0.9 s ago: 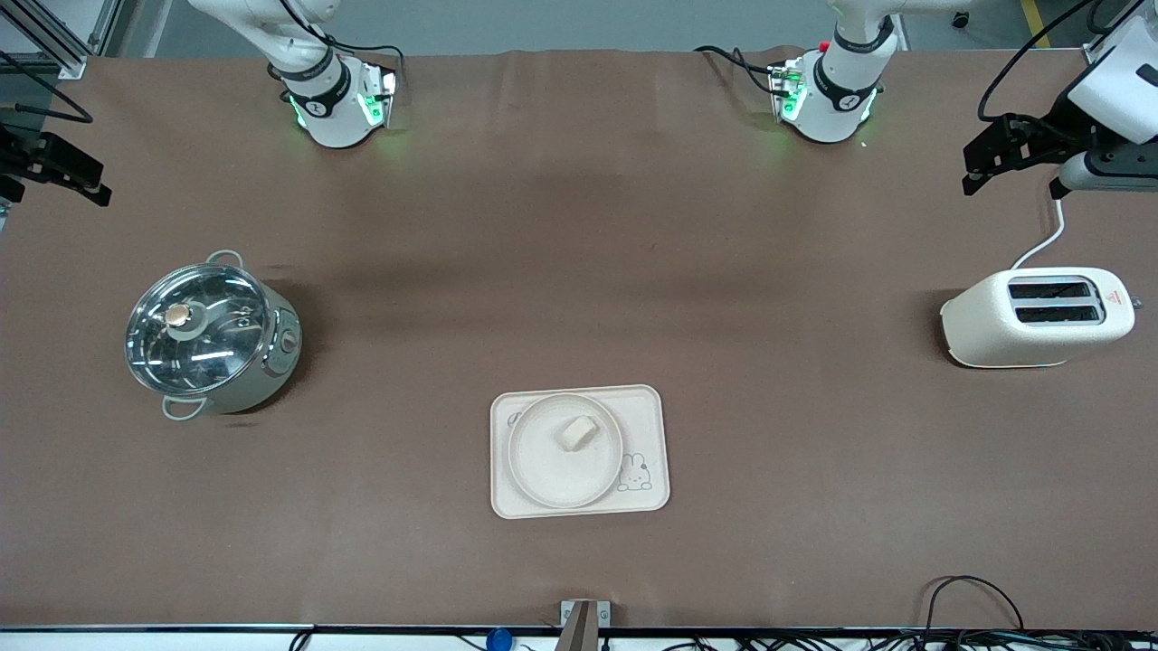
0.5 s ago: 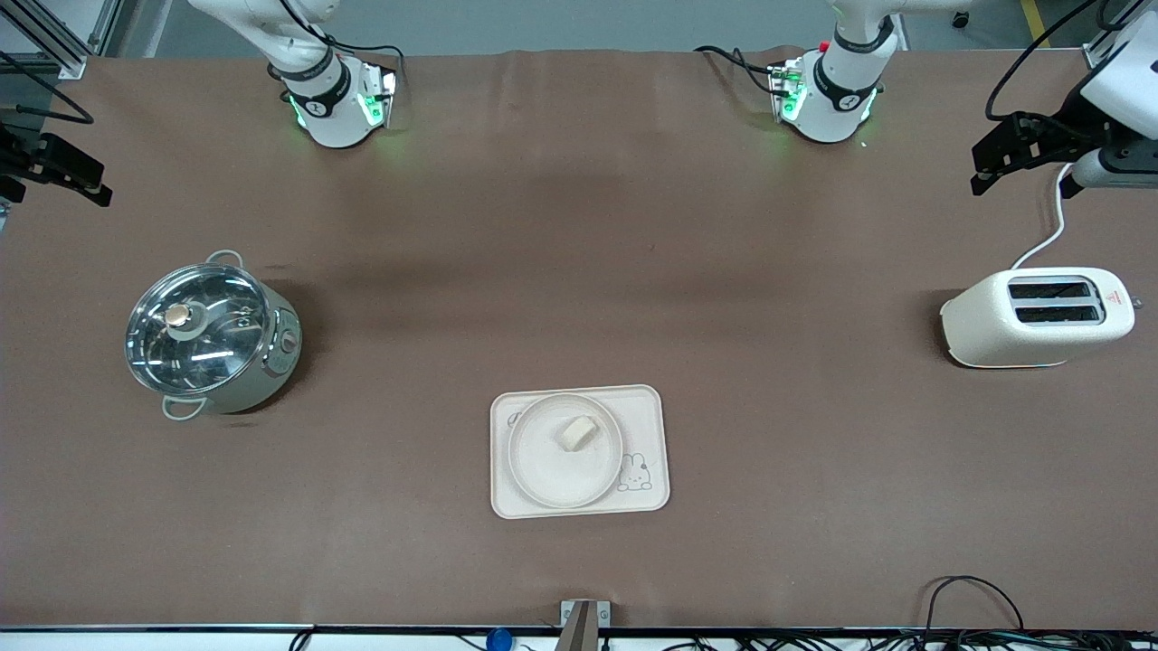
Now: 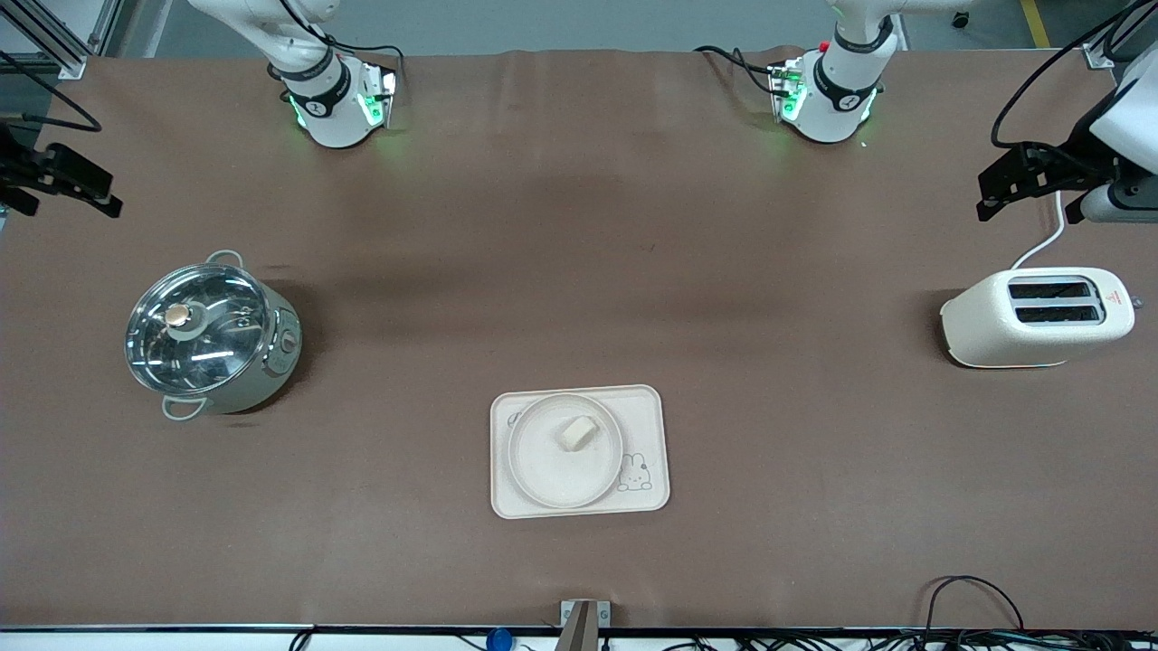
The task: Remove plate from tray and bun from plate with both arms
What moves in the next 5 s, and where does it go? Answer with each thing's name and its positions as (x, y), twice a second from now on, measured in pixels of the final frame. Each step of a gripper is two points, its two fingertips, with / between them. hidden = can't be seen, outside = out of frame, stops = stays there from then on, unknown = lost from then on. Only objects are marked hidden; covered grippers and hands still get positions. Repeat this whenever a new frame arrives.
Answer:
round cream plate: (565, 450) (565, 450) (565, 450) (565, 450) (565, 450) (567, 450) (563, 369) (574, 311) stops
small pale bun: (577, 432) (577, 432) (577, 432) (577, 432) (578, 432) (579, 431) (574, 351) (581, 295) stops
robot's left gripper: (982, 215)/(1064, 217) (989, 223)/(1070, 223) (999, 224)/(1080, 223) (1002, 225)/(1082, 224) (1000, 227)/(1080, 226) (997, 229)/(1077, 228) (994, 228)/(1074, 227) (967, 231)/(1044, 233) (867, 262)/(938, 265) (760, 312)/(822, 308) (689, 337)/(743, 324)
robot's right gripper: (40, 210)/(118, 211) (255, 328)/(309, 327) (416, 402)/(460, 405) (492, 435)/(527, 438) (506, 444)/(514, 445) (511, 445)/(512, 445) (505, 372)/(507, 372) (519, 314)/(521, 314) (517, 317)/(523, 316) (496, 328)/(529, 326) (416, 349)/(462, 350)

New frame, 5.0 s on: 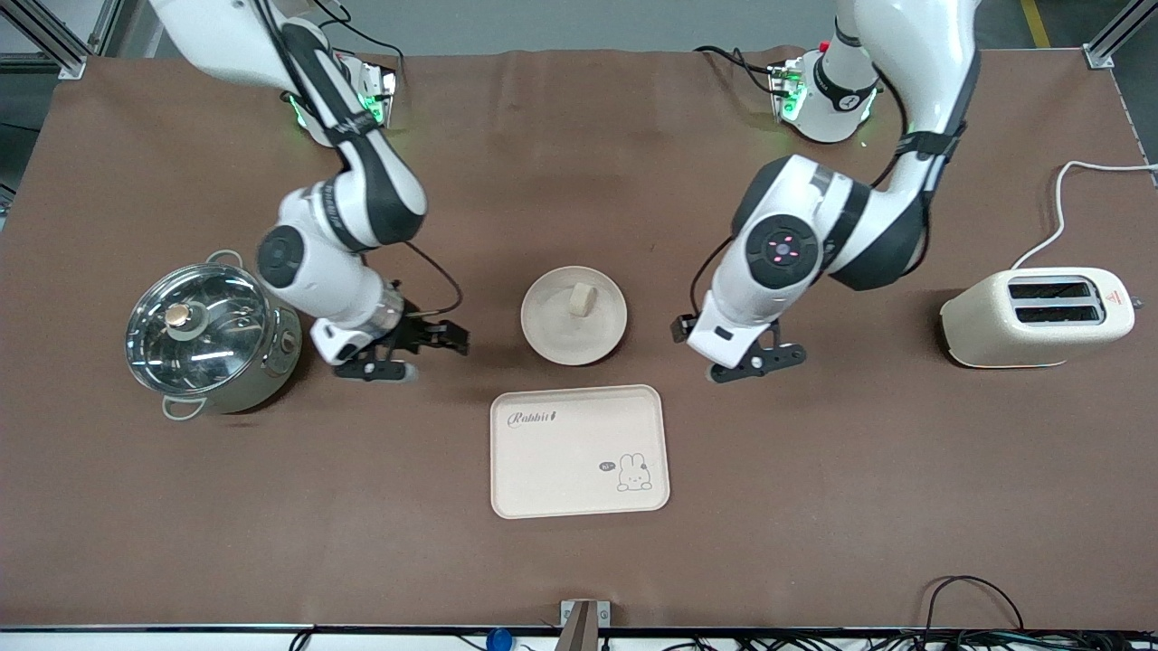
small pale bun: (583, 298) (583, 298) hidden hidden hidden hidden hidden (814, 393) (811, 404) stops
robot's left gripper: (691, 337)/(746, 324) (638, 342)/(686, 324) (593, 333)/(636, 313) (561, 313)/(598, 294) (566, 310)/(592, 297) (603, 314)/(612, 310) (776, 377)/(787, 371) (810, 416)/(826, 403) (815, 432)/(852, 403) (947, 385)/(1005, 366) (1016, 250)/(1097, 244)
robot's right gripper: (421, 349)/(466, 350) (247, 331)/(304, 337) (68, 268)/(134, 276) outside/(49, 203) outside/(65, 205) (11, 203)/(89, 206) (3, 201)/(81, 206) (12, 204)/(91, 208) stops

